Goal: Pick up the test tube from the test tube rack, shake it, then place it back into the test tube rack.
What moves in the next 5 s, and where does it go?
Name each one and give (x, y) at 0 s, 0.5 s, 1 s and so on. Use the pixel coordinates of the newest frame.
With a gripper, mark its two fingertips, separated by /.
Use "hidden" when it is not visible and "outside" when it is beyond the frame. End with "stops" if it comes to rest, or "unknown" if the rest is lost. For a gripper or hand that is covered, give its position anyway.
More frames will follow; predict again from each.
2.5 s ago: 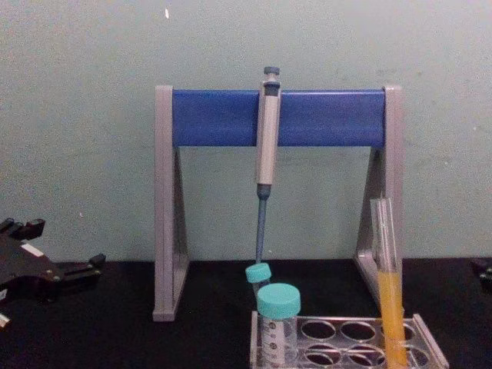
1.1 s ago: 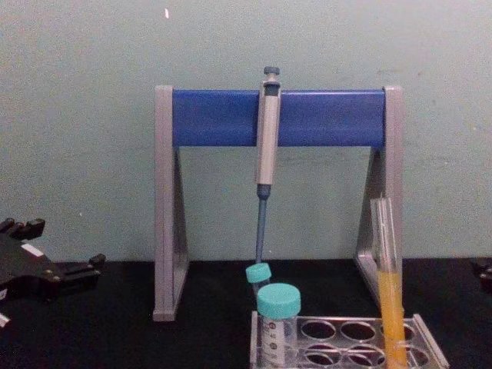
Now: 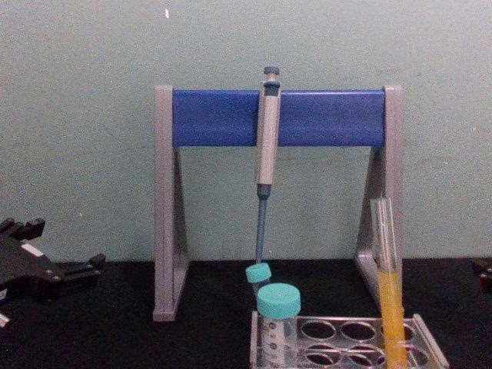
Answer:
glass test tube with orange liquid: (391, 296) (391, 296) (391, 296) (391, 296) (391, 296) (391, 296) (391, 296) (391, 296) (393, 294) (395, 281) (406, 247)
robot's right gripper: (479, 269)/outside (472, 272)/outside (442, 286)/outside (409, 302)/(456, 281) (367, 289)/(413, 270) (349, 288)/(394, 269) (349, 287)/(393, 269) (359, 283)/(384, 273) (368, 280)/(379, 275) (370, 268)/(382, 264) (385, 245)/(397, 240)

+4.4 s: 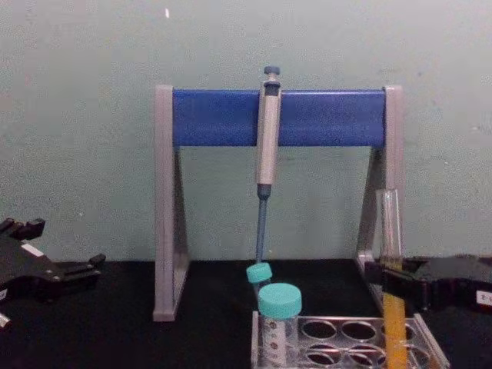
glass test tube with orange liquid: (393, 288) (404, 254) (409, 213) (387, 164) (359, 172) (385, 184) (381, 204) (350, 191) (372, 193) (382, 212) (353, 210)
robot's right gripper: (369, 271)/(380, 266) (383, 252)/(394, 247) (391, 197)/(402, 193) (360, 150)/(371, 146) (330, 159)/(342, 155) (373, 171)/(385, 167) (355, 189)/(366, 185) (325, 171)/(336, 169) (361, 176)/(373, 173) (380, 195)/(392, 191) (321, 197)/(333, 193)

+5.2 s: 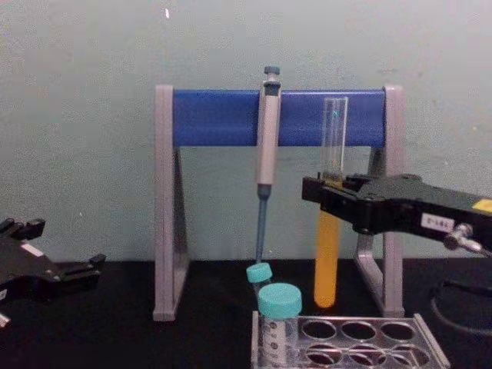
glass test tube with orange liquid: (331, 203) (362, 185) (376, 200) (391, 215) (383, 201) (375, 187) (369, 176) (371, 178) (371, 178) (381, 182) (406, 200)
robot's right gripper: (307, 186)/(319, 182) (341, 171)/(353, 168) (387, 183)/(399, 179) (367, 200)/(378, 195) (309, 181)/(321, 177) (326, 161)/(338, 158) (349, 162)/(361, 159) (350, 164)/(362, 162) (351, 164)/(363, 161) (359, 165)/(371, 162) (385, 186)/(397, 183)

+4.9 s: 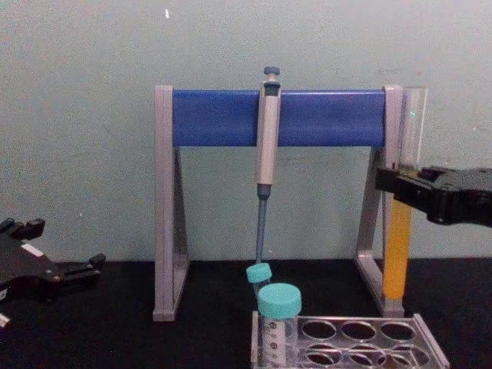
glass test tube with orange liquid: (404, 194) (414, 224) (408, 245) (403, 269) (401, 287) (399, 295) (399, 296) (396, 296) stops
robot's right gripper: (381, 179)/(393, 175) (390, 208)/(402, 205) (383, 225)/(395, 221) (379, 254)/(391, 250) (377, 271)/(389, 266) (375, 282)/(388, 277) (374, 281)/(388, 275) (360, 285)/(398, 269) (354, 288)/(405, 267) (405, 281)/(460, 261) (468, 302)/outside

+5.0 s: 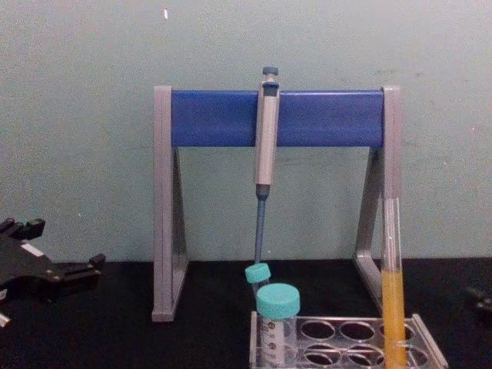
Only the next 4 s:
robot's right gripper: (468, 302)/outside (444, 343)/outside (439, 352)/outside stops

